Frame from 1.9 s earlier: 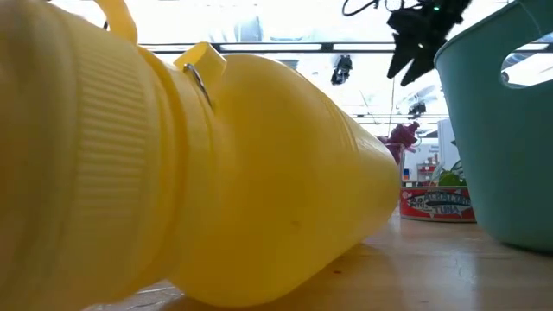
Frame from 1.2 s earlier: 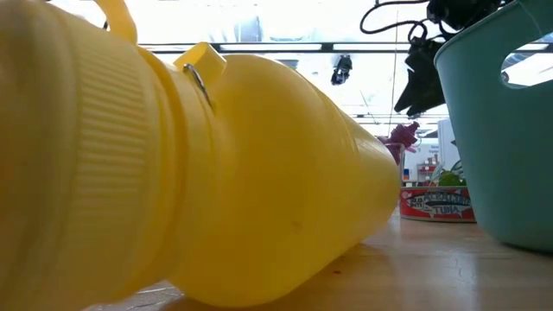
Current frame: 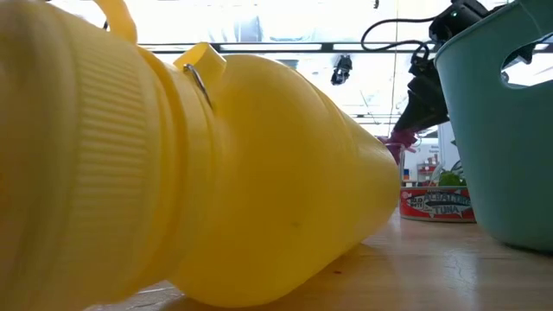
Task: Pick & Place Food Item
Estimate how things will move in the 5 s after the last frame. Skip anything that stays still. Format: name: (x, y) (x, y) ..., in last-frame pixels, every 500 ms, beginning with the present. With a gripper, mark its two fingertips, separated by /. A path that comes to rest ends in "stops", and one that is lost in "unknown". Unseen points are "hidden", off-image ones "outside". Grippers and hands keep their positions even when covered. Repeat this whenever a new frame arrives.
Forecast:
purple water bottle: (381, 161) (381, 161) (381, 161) (381, 161) (381, 161) (381, 161) (381, 161) (381, 159) (379, 150) (377, 141) (379, 131)
robot's right gripper: (393, 129)/(407, 131) (394, 134)/(408, 136) (394, 134)/(403, 135) (396, 136)/(404, 137) (396, 136)/(404, 137) (396, 136)/(404, 137) (396, 136)/(404, 137) (396, 135)/(404, 136) (395, 123)/(403, 125) (397, 105)/(405, 107) (383, 90)/(389, 93)

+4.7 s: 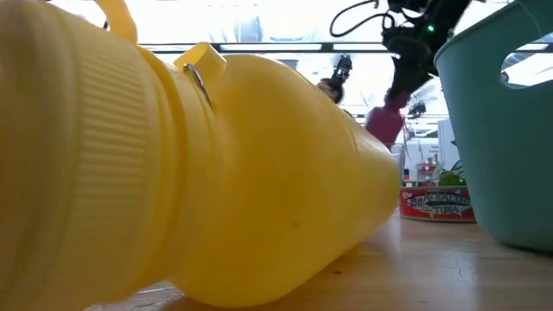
purple water bottle: (377, 136) (380, 131) (382, 140) (383, 150) (382, 156) stops
robot's right gripper: (388, 98)/(395, 100) (378, 92)/(383, 96) (375, 105)/(380, 108) (376, 118)/(382, 120) (375, 126)/(381, 128) (372, 127)/(381, 131) (372, 124)/(381, 128) (370, 120)/(379, 126) (368, 119)/(379, 124) (360, 92)/(374, 101) (350, 22)/(361, 40)

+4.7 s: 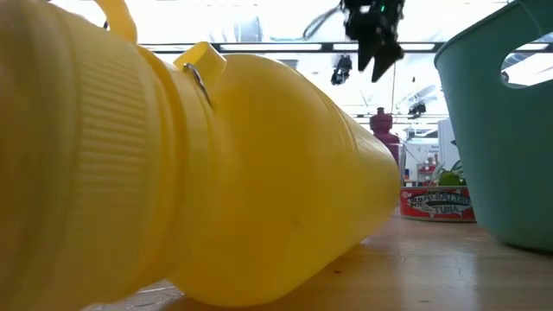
yellow water bottle: (197, 168) (197, 168) (197, 168) (197, 168) (197, 168) (197, 168) (197, 168) (197, 168) (197, 168) (203, 168) (210, 168)
robot's right gripper: (358, 69)/(371, 81) (352, 6)/(361, 26) outside/(401, 5) outside/(408, 3) outside outside outside outside outside outside (391, 57)/(181, 73)

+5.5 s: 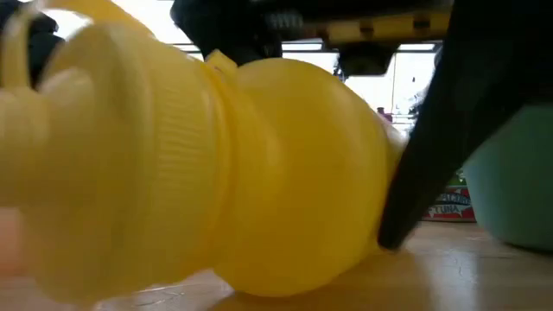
yellow water bottle: (218, 168) (243, 115) (268, 62) (294, 9) hidden (355, 27) (380, 69) (394, 107) (368, 115) (343, 123) (321, 131)
robot's right gripper: (387, 241)/(203, 186) (388, 261)/(223, 210) (356, 198)/(224, 171) outside outside outside/(332, 7) (354, 56)/(360, 71) (374, 100)/(380, 108) (351, 83)/(359, 94) (305, 95)/(316, 104) (291, 126)/(303, 133)

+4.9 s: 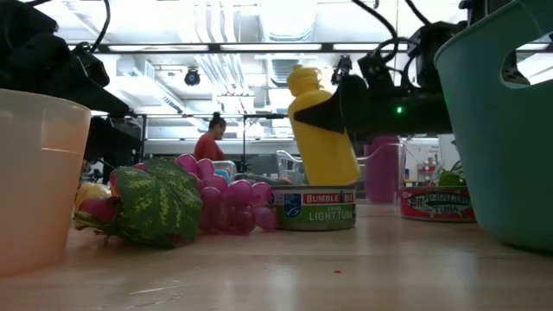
yellow water bottle: (322, 129) (318, 139) (317, 145) (318, 145) (320, 146) (323, 143) (326, 139) (330, 137) (336, 143) stops
robot's right gripper: (293, 121)/(305, 128) (289, 133)/(302, 139) (286, 139)/(299, 145) (288, 143)/(301, 148) (289, 148)/(304, 154) (292, 150)/(307, 157) (295, 149)/(309, 156) (298, 140)/(313, 147) (306, 153)/(320, 160) (307, 154)/(319, 160) (307, 159)/(321, 164)

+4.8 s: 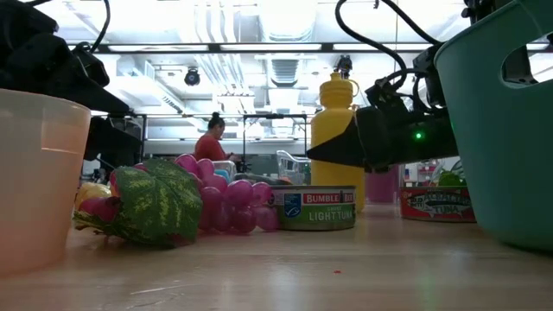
robot's right gripper: (307, 158)/(321, 164) (308, 160)/(321, 164) (308, 159)/(321, 163) (306, 153)/(322, 160) (317, 150)/(331, 158) (341, 125)/(353, 137) (344, 138)/(354, 150) (363, 147)/(372, 162) (378, 127)/(382, 148) (376, 94)/(384, 117) (367, 57)/(378, 80)

